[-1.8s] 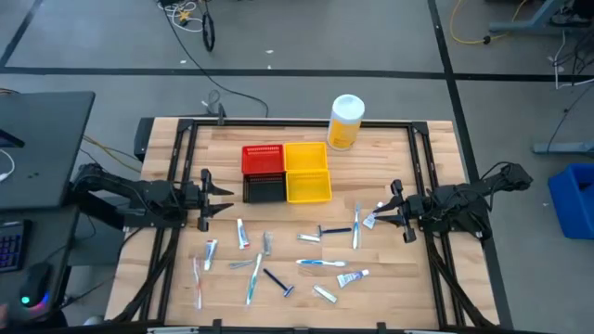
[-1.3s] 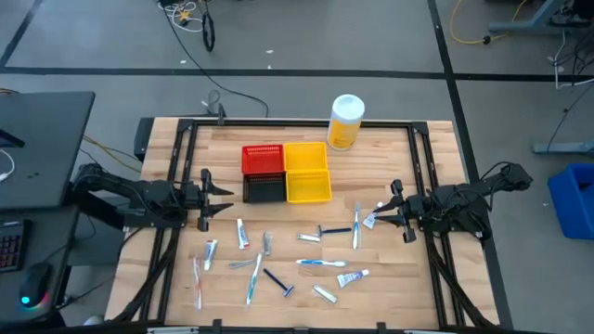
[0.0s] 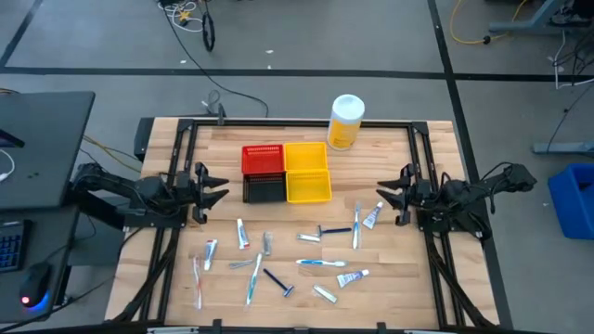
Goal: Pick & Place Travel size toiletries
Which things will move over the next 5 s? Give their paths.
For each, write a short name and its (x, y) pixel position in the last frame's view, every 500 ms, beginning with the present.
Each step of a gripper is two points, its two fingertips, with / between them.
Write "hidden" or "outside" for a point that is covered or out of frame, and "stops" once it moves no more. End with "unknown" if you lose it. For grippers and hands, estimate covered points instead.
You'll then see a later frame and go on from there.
white and blue toothpaste tube: (372, 215) (372, 215) (372, 215) (372, 215) (372, 215) (371, 215) (368, 210) (346, 195) (311, 188) (307, 187) (306, 189)
robot's left gripper: (229, 181)/(229, 190) (240, 183)/(240, 193) (249, 186)/(250, 200) stops
robot's right gripper: (376, 189)/(377, 182) (364, 197)/(365, 184) (373, 222)/(373, 208) (376, 224)/(376, 209) (375, 223)/(375, 216) (373, 226)/(373, 221) (374, 223)/(374, 219) (342, 199)/(344, 194) (307, 190)/(308, 185) stops

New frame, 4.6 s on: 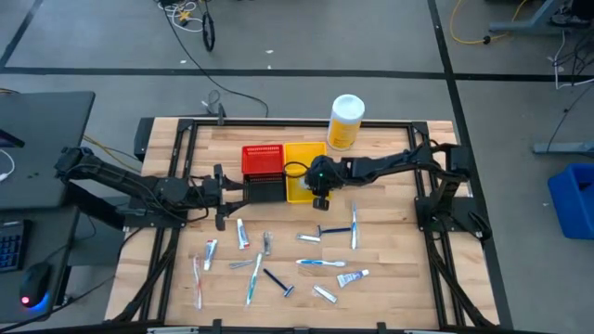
robot's left gripper: (250, 187)/(251, 201) (250, 187)/(251, 201) (250, 193)/(251, 205) (250, 196)/(250, 209) (255, 213)/(255, 226) (263, 229)/(261, 242) (268, 232)/(267, 245) stops
robot's right gripper: (309, 190)/(310, 184) (309, 192)/(310, 185) (305, 195)/(305, 184) (323, 213)/(324, 202) (327, 230)/(326, 217) (321, 241)/(320, 229) (317, 245)/(317, 234) (312, 247)/(312, 235) (306, 243)/(306, 231) (306, 243)/(306, 233) (306, 240)/(306, 237)

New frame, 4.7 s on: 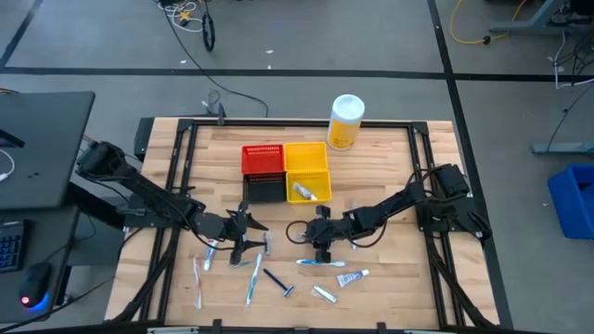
silver nail clipper: (308, 238) hidden hidden (312, 158) (312, 160) (312, 163) stops
robot's left gripper: (268, 230)/(267, 244) (270, 230)/(268, 244) (270, 230)/(268, 244) (272, 222)/(271, 236) (274, 211)/(275, 224) stops
robot's right gripper: (306, 242)/(306, 235) (305, 242)/(304, 239) (299, 194)/(299, 190) (308, 157)/(309, 154) (310, 163)/(311, 159) (308, 165)/(310, 157) (310, 167)/(313, 158) (350, 207)/(355, 201) (348, 218)/(357, 215) stops

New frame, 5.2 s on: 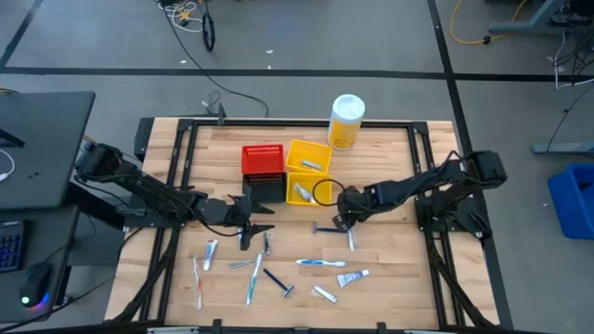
blue and white toothbrush: (349, 228) (355, 218) (363, 210) (299, 197) (281, 193) (278, 190) (271, 179) (264, 165) (256, 152) stops
robot's left gripper: (274, 213)/(275, 226) (274, 214)/(275, 227) (275, 214)/(275, 227) (278, 199)/(279, 212) (279, 192)/(281, 205) (281, 187)/(282, 194) (282, 191)/(282, 193) (277, 181)/(278, 182) (261, 148)/(261, 150) (259, 155)/(260, 157) (264, 158)/(266, 161)
robot's right gripper: (345, 220)/(351, 216) (347, 214)/(348, 213) (349, 205)/(350, 204) (294, 197)/(294, 196) (274, 193)/(274, 192) (274, 189)/(274, 188) (274, 188)/(274, 187) (288, 183)/(290, 174) (296, 190)/(300, 179) stops

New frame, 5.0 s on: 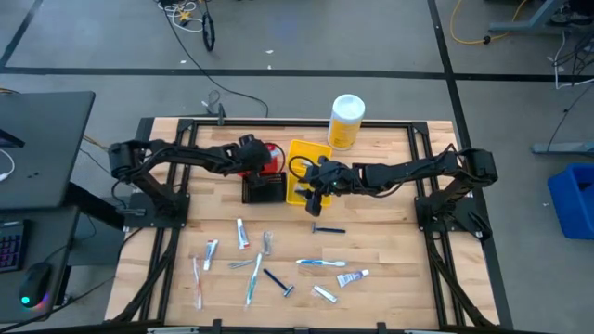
robot's left gripper: (264, 158)/(266, 161) (261, 150)/(264, 158) (237, 154)/(241, 161) (245, 186)/(246, 191) (242, 220)/(245, 225) (236, 226)/(244, 232) (240, 226)/(246, 232) (241, 227)/(246, 234) (253, 227)/(257, 238) (263, 248)/(263, 262) (260, 254)/(259, 268)
robot's right gripper: (296, 192)/(299, 182) (296, 193)/(299, 182) (297, 196)/(300, 184) (298, 197)/(301, 185) (299, 198)/(302, 185) (299, 198)/(302, 185) (299, 198)/(302, 185) (299, 206)/(301, 193) (305, 218)/(306, 204) (307, 222)/(307, 207) (319, 235)/(320, 222)

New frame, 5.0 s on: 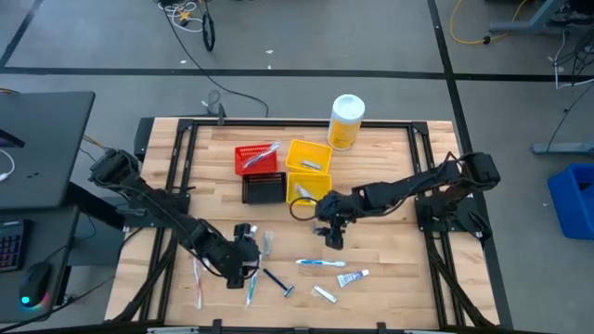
dark blue razor: (278, 282) (278, 282) (278, 282) (278, 282) (278, 283) (274, 262) hidden hidden hidden hidden hidden
robot's left gripper: (260, 254)/(259, 268) (270, 261)/(267, 275) (277, 274)/(273, 287) (276, 278)/(273, 288) (275, 280)/(274, 283) (271, 242)/(271, 244) (261, 185)/(262, 187) (263, 187)/(264, 189) (264, 192)/(264, 194) (264, 193)/(264, 196) (267, 189)/(268, 195)
robot's right gripper: (319, 235)/(320, 222) (323, 241)/(324, 226) (318, 240)/(320, 227) (316, 241)/(317, 227) (316, 241)/(317, 228) (315, 241)/(317, 228) (314, 240)/(316, 229) (311, 232)/(312, 220) (309, 226)/(312, 214) (311, 230)/(313, 218) (332, 251)/(331, 239)

